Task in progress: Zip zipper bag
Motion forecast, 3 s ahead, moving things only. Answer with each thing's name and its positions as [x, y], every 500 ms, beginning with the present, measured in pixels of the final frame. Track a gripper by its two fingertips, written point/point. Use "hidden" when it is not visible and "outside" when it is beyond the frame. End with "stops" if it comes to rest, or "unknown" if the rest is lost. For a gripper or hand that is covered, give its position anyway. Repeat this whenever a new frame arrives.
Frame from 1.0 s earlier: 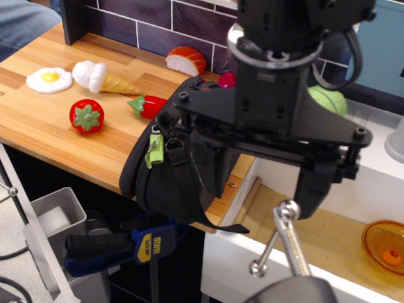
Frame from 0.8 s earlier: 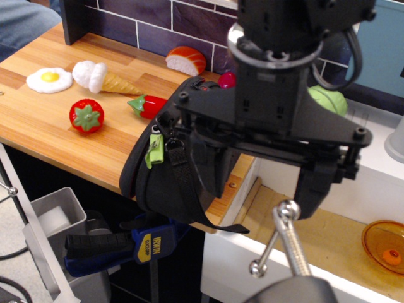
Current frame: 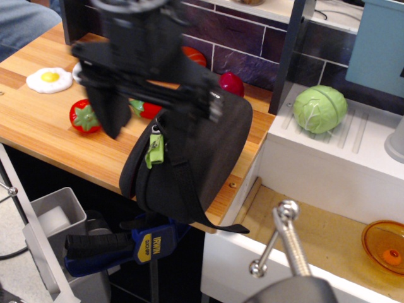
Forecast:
black robot gripper: [114, 139]/[182, 156] [99, 128]/[159, 143] [109, 142]/[164, 157] [122, 156]/[165, 167] [145, 166]/[165, 172] [124, 201]/[143, 208] [104, 237]/[121, 243]

